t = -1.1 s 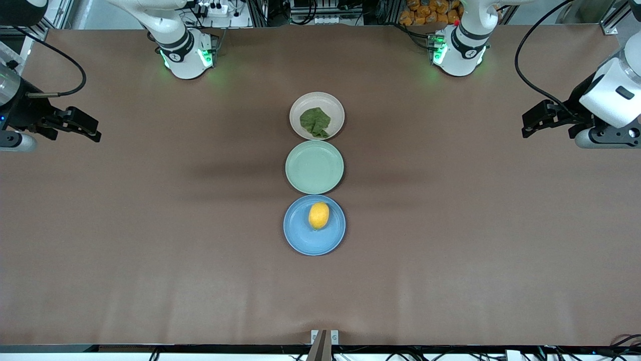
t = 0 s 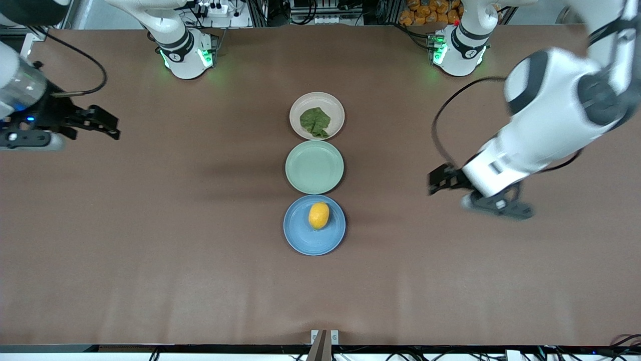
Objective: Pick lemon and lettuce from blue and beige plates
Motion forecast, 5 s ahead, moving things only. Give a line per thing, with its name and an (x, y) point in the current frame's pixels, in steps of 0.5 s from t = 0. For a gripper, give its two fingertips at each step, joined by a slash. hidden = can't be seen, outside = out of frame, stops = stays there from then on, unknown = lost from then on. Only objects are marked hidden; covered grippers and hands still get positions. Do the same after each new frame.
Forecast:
yellow lemon: (319, 216) (319, 216) (319, 216) (319, 216) (319, 216) (319, 216) (319, 216) (320, 218) (339, 220) (405, 230) (451, 230)
robot's left gripper: (432, 192)/(467, 200) (342, 222)/(373, 231) (307, 228)/(334, 238) (300, 221)/(325, 231) (303, 220)/(328, 231) (305, 220)/(329, 230) (308, 216)/(332, 226) (309, 217)/(325, 224) (315, 216)/(332, 223) (389, 226)/(409, 229) (439, 237)/(458, 238)
robot's right gripper: (78, 136)/(117, 136) (144, 129)/(180, 132) (213, 125)/(245, 134) (259, 119)/(288, 127) (287, 112)/(313, 118) (299, 115)/(324, 120) (302, 120)/(325, 124) (305, 121)/(328, 125) (307, 122)/(327, 126) (312, 124)/(323, 126) (316, 123)/(318, 123)

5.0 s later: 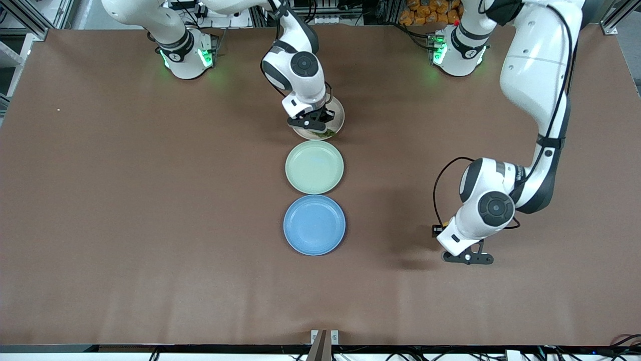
green lettuce leaf: (317, 122) (315, 132) (279, 150) (197, 173) (163, 187) stops
robot's left gripper: (439, 237)/(458, 238) (444, 237)/(463, 238) (442, 239)/(470, 240) (450, 244)/(480, 245) (473, 220)/(509, 220) (497, 184)/(537, 183) (507, 168)/(548, 166) (507, 166)/(548, 164) (511, 165)/(552, 163) (513, 164)/(555, 162) (527, 162)/(569, 160)
robot's right gripper: (316, 123)/(319, 124) (311, 125)/(311, 125) (273, 142)/(274, 142) (189, 173)/(190, 173) (151, 185)/(152, 186) (146, 188)/(149, 188) (138, 187)/(158, 189) (108, 178)/(136, 179) (66, 165)/(98, 165) (37, 140)/(75, 141) (41, 130)/(83, 129)

